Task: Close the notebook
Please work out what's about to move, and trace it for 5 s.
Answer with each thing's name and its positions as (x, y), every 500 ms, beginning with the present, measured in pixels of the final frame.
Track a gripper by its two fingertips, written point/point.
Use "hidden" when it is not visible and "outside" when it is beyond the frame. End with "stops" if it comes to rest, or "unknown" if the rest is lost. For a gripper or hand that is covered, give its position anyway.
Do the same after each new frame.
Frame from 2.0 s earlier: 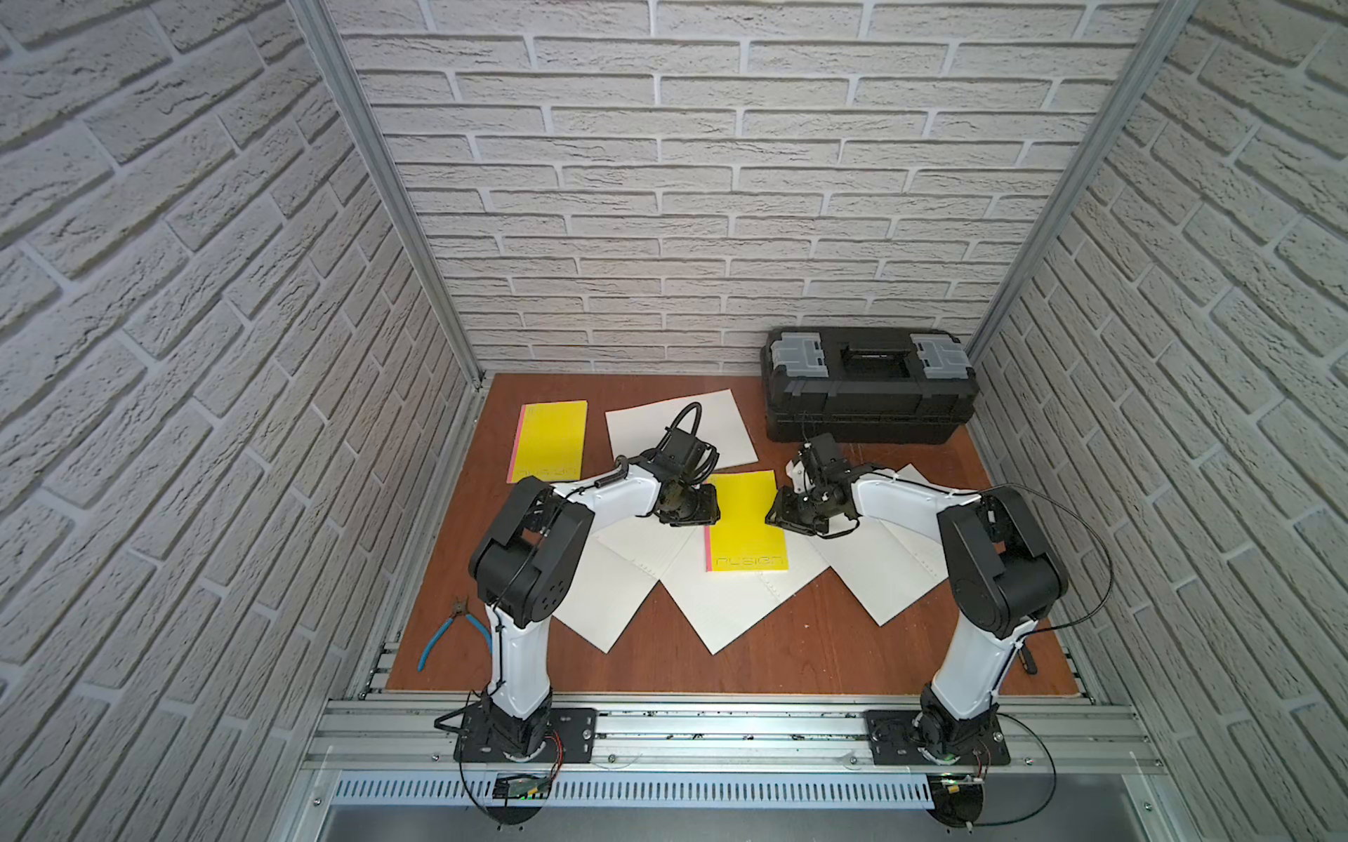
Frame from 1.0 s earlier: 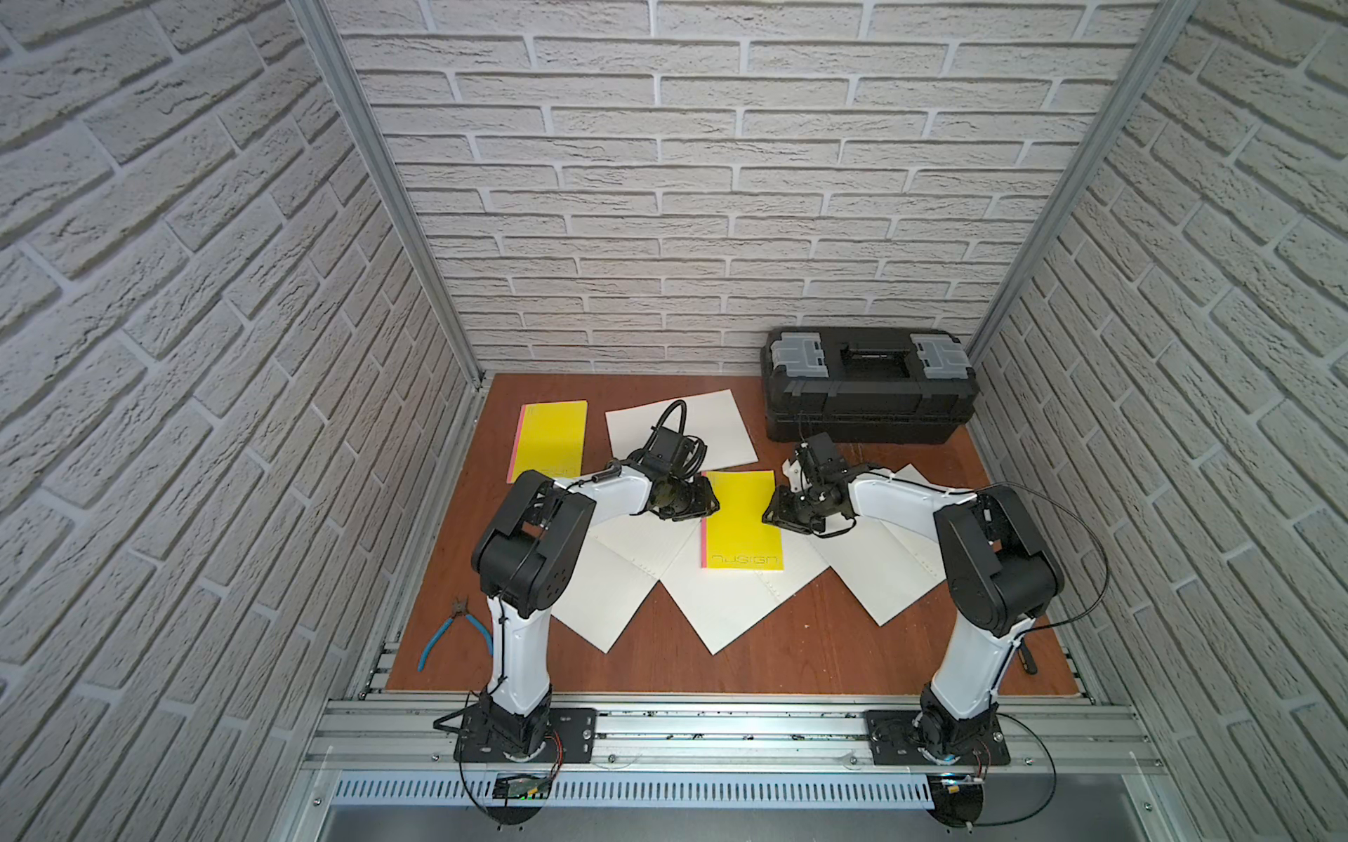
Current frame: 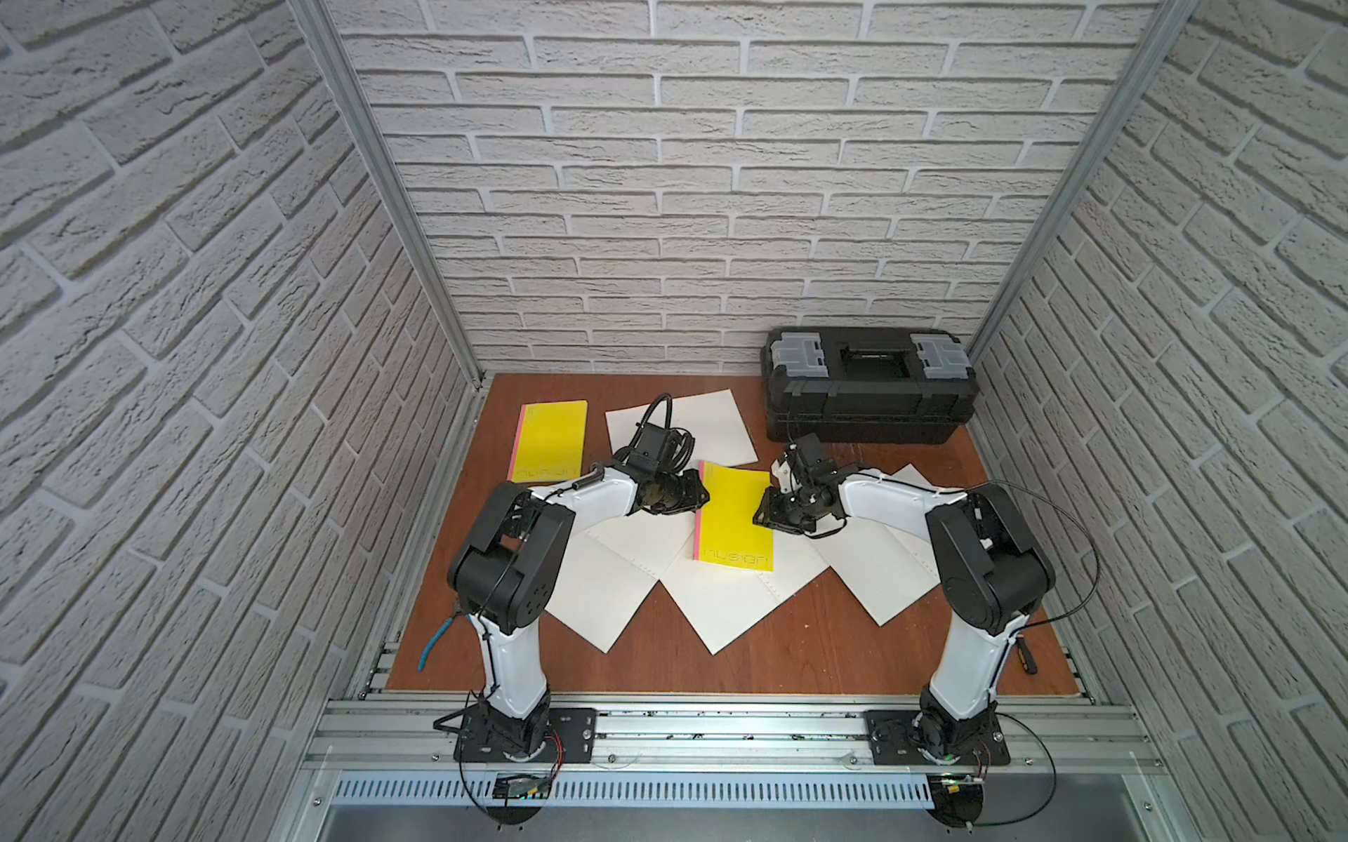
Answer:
yellow notebook with pink spine: (733, 516) (731, 510) (728, 511) (698, 501) (662, 487) (642, 476) (631, 463) (619, 452) stops
robot's left gripper: (700, 500)/(711, 498) (708, 494)/(716, 492) (705, 497)/(707, 496) (677, 483)/(679, 483) (641, 471)/(643, 471) (617, 464)/(619, 463) (609, 450)/(610, 449) (590, 437)/(591, 436) (584, 445)/(586, 444) stops
robot's right gripper: (753, 521)/(767, 525) (750, 520)/(764, 524) (745, 520)/(761, 524) (741, 508)/(759, 512) (739, 503)/(758, 507) (733, 493)/(751, 497) (711, 477)/(726, 479) (677, 451)/(693, 452) (668, 452)/(684, 452) stops

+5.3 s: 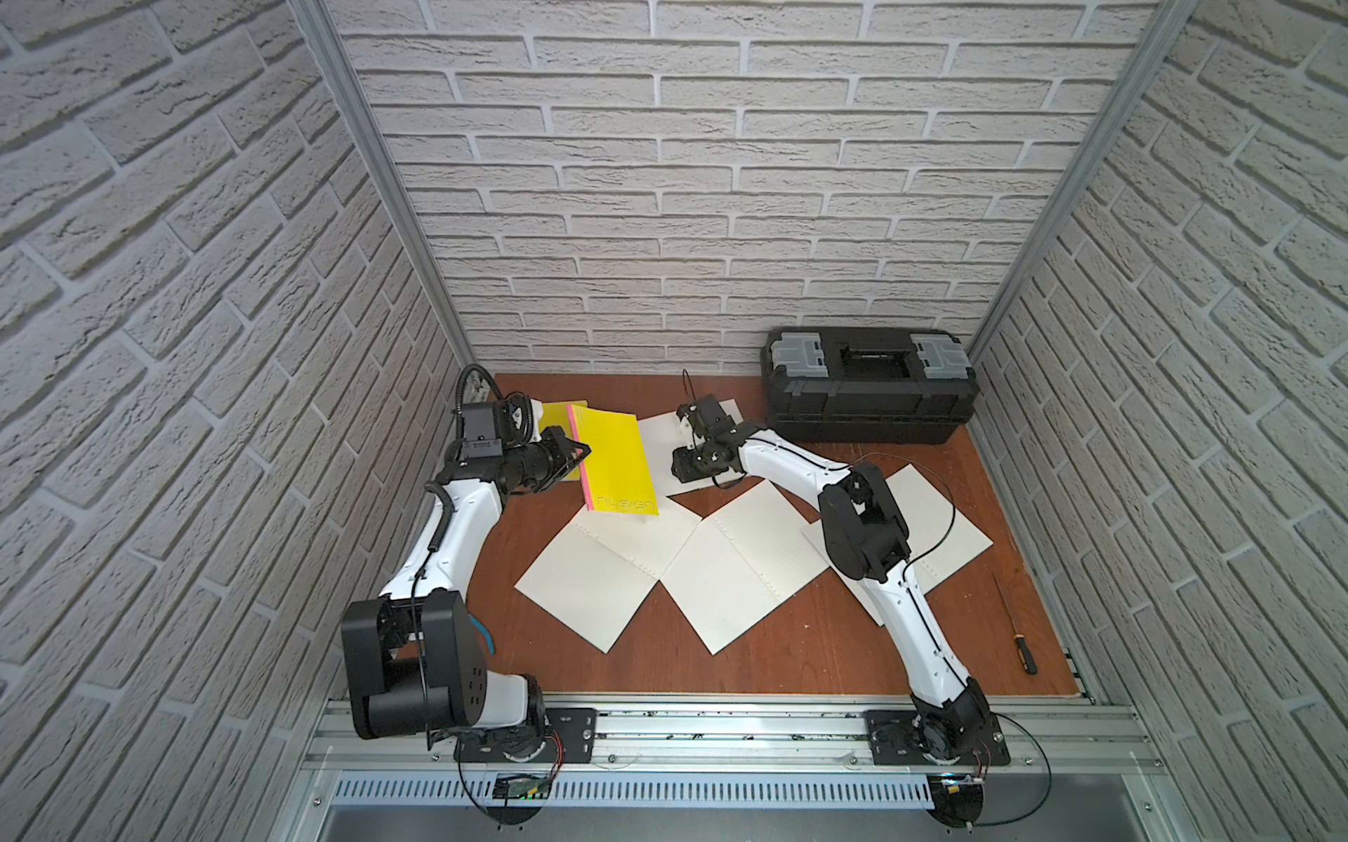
yellow notebook with pink spine: (613, 461) (615, 454) (620, 429) (625, 417) (630, 409) (631, 414) (628, 422) (628, 424) stops
open white notebook: (687, 448) (692, 464) (690, 477) (693, 485) (697, 490) stops
purple notebook with white pages: (744, 566) (745, 570) (751, 576) (754, 586) (757, 597) stops
robot's left gripper: (586, 451)/(587, 449) (586, 446)/(588, 445) (592, 425)/(593, 424) (603, 399)/(603, 398) (609, 393)/(609, 392) (610, 398)/(610, 397) (608, 413)/(609, 411) (603, 408)/(609, 402) (595, 423)/(603, 415) (570, 417)/(580, 408) (577, 461)/(590, 451)
robot's right gripper: (674, 471)/(690, 468) (684, 493)/(700, 490) (690, 505)/(706, 503) (697, 515)/(713, 513) (701, 521)/(716, 518) (704, 525)/(719, 522) (704, 525)/(719, 523) (705, 525)/(719, 523) (705, 526)/(720, 524) (709, 532)/(724, 529) (711, 543)/(730, 539)

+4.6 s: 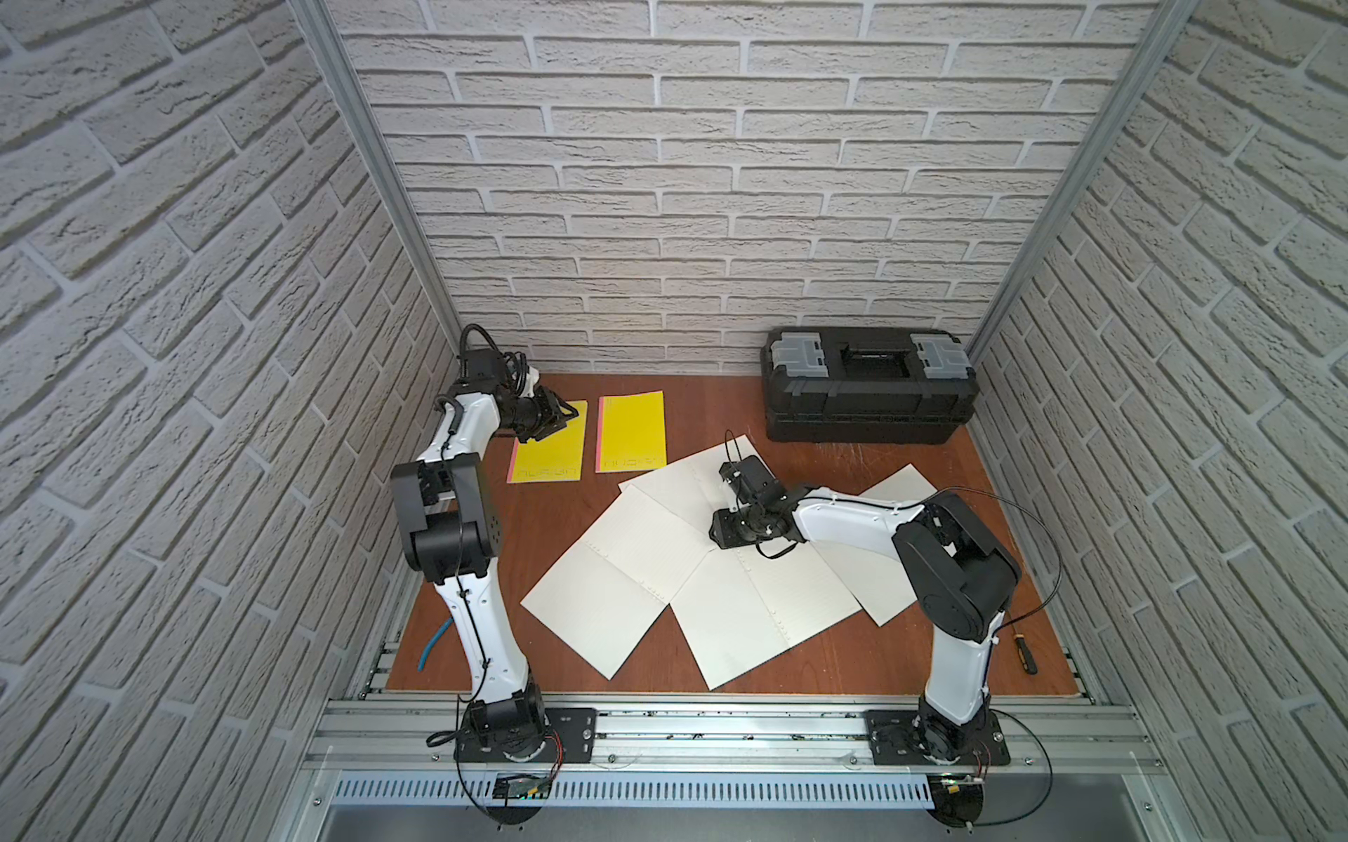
robot's left gripper: (567, 422)/(578, 413) (586, 478)/(600, 468) (601, 516)/(616, 506) (607, 528)/(621, 518) (605, 527)/(619, 517) (603, 518)/(614, 509) (599, 523)/(613, 513) (603, 544)/(618, 535) stops
robot's right gripper: (711, 535)/(727, 533) (710, 546)/(729, 542) (702, 552)/(721, 546) (694, 545)/(712, 540) (690, 545)/(709, 540) (686, 542)/(704, 538) stops

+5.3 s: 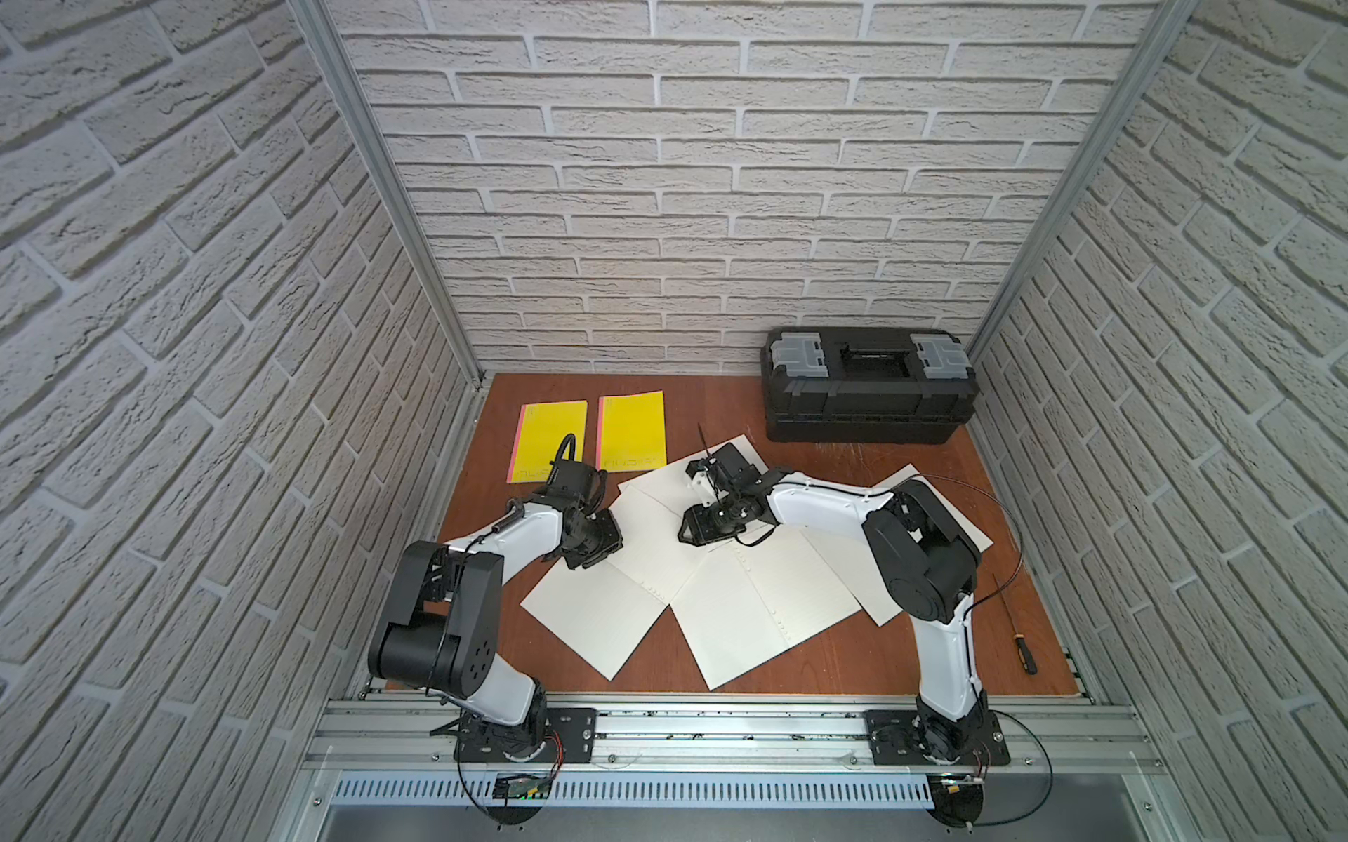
open white notebook: (617, 579) (617, 581) (611, 558) (604, 548) (596, 543) stops
robot's left gripper: (607, 555)/(621, 546) (607, 555)/(621, 546) (604, 531)/(617, 523) (593, 513)/(606, 505) (583, 505)/(596, 497) (573, 492)/(588, 484) (571, 513)/(586, 503) (575, 520)/(591, 510) (598, 535)/(614, 526) (616, 568)/(635, 559) (625, 597)/(646, 587)
robot's right gripper: (680, 539)/(697, 534) (679, 539)/(697, 534) (677, 537)/(695, 534) (665, 542)/(682, 539) (656, 551)/(673, 547) (681, 551)/(702, 545) (719, 571)/(739, 565) (728, 587)/(745, 583) (720, 579)/(733, 576) (721, 577)/(737, 574) (749, 565)/(776, 562)

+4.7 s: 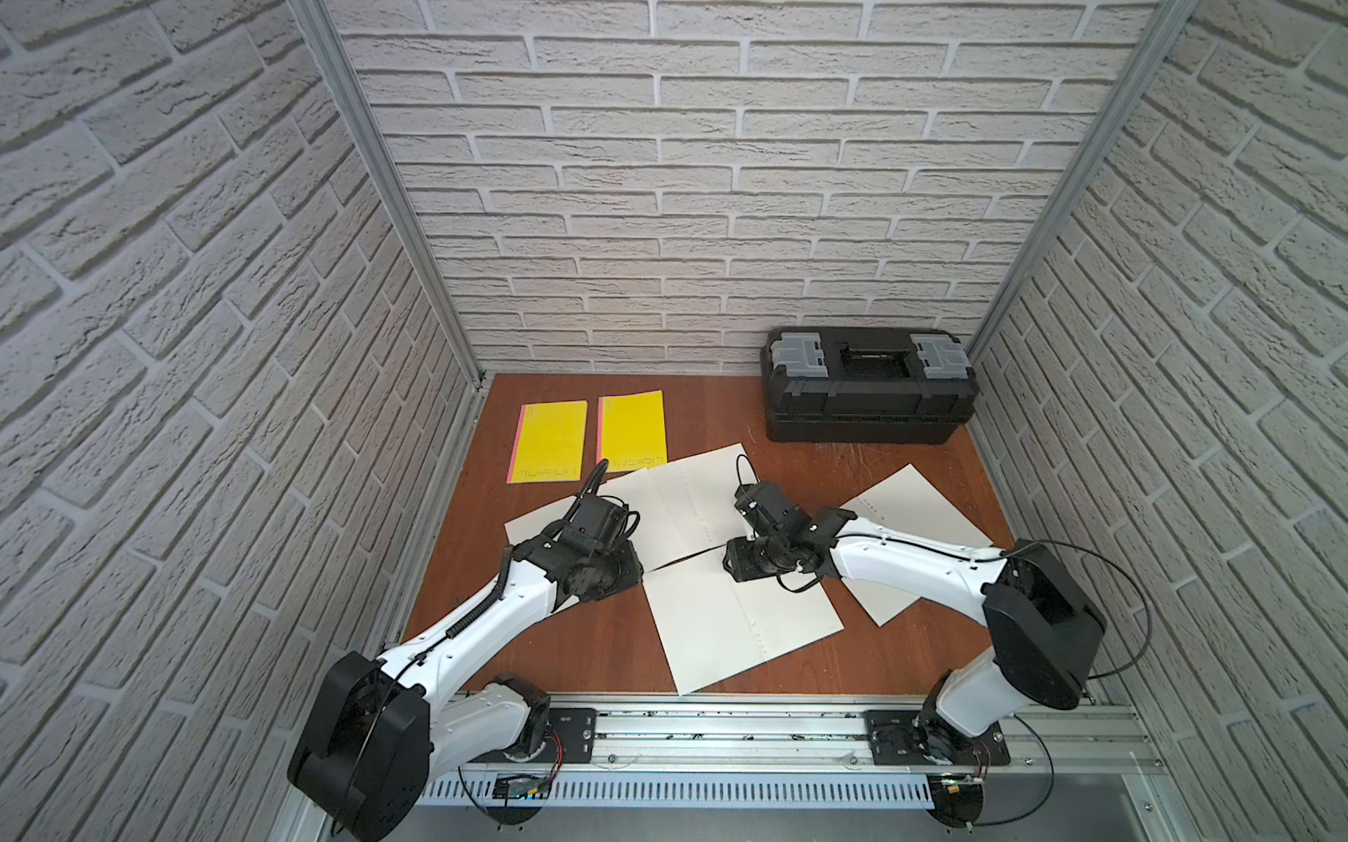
robot's left gripper: (621, 578)/(641, 570) (631, 596)/(652, 586) (637, 593)/(658, 583) (645, 589)/(665, 579) (649, 589)/(669, 581) (657, 579)/(676, 572) (670, 565)/(683, 560) (681, 554)/(682, 554) (671, 529)/(678, 527) (683, 528)/(698, 524) (713, 524)/(730, 521)
robot's right gripper: (725, 566)/(746, 562) (766, 571)/(797, 569) (780, 573)/(812, 573) (783, 576)/(816, 577) (785, 576)/(816, 577) (784, 576)/(815, 578) (784, 576)/(815, 578) (779, 572)/(808, 574) (760, 574)/(788, 576) (767, 577)/(798, 579) (787, 572)/(820, 576)

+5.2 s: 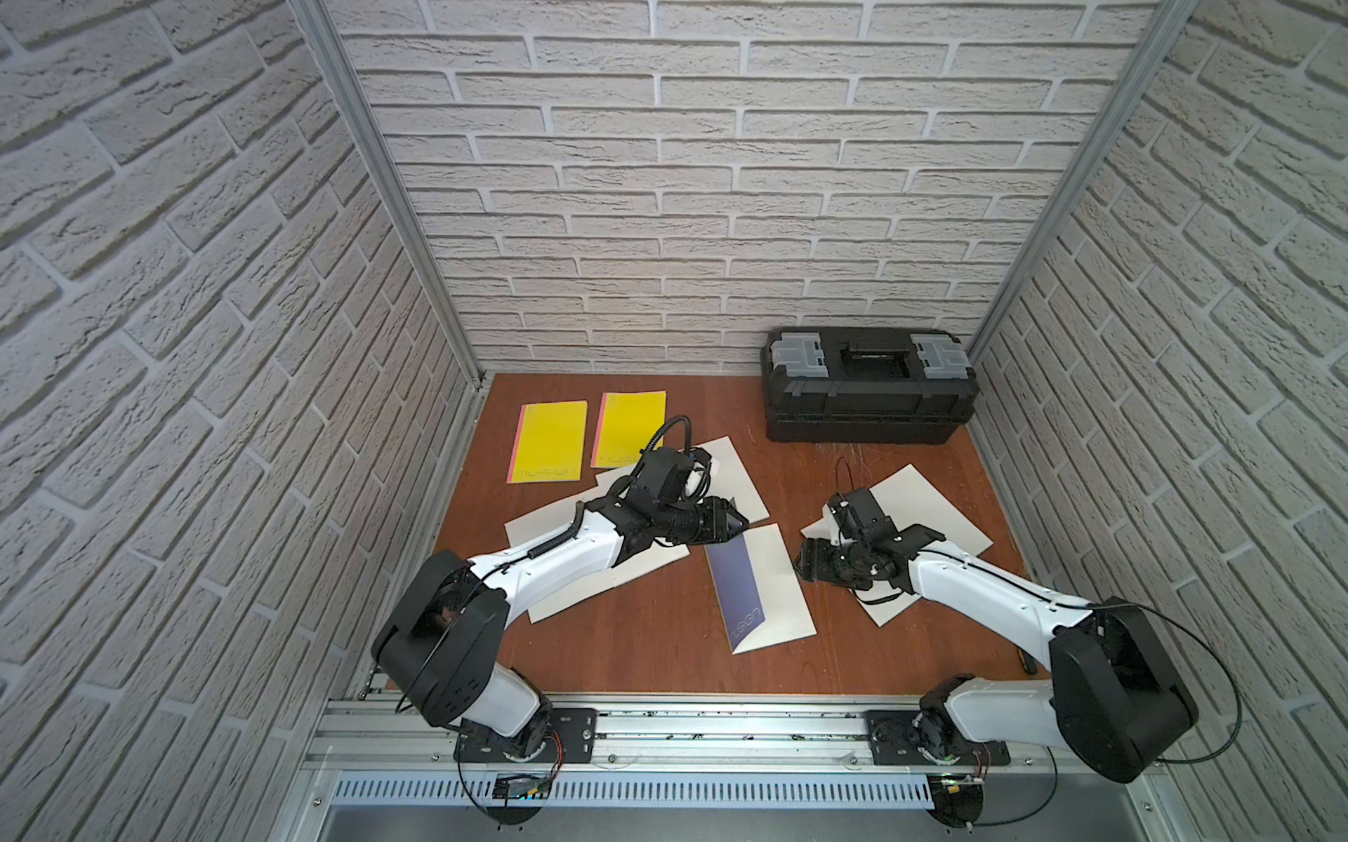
robot's left gripper: (732, 528)/(748, 526) (749, 535)/(765, 534) (745, 554)/(762, 555) (729, 567)/(747, 568) (733, 564)/(753, 565) (710, 561)/(734, 561) (705, 574)/(729, 573) (713, 580)/(736, 579) (707, 583)/(730, 581) (707, 573)/(728, 569) (715, 565)/(736, 561)
robot's right gripper: (796, 565)/(830, 572) (808, 561)/(845, 569) (806, 561)/(842, 569) (801, 565)/(832, 571) (790, 577)/(816, 581) (784, 580)/(807, 583) (783, 579)/(801, 581) (780, 580)/(796, 582) (771, 577)/(787, 578) (764, 574)/(780, 576) (755, 579)/(770, 580)

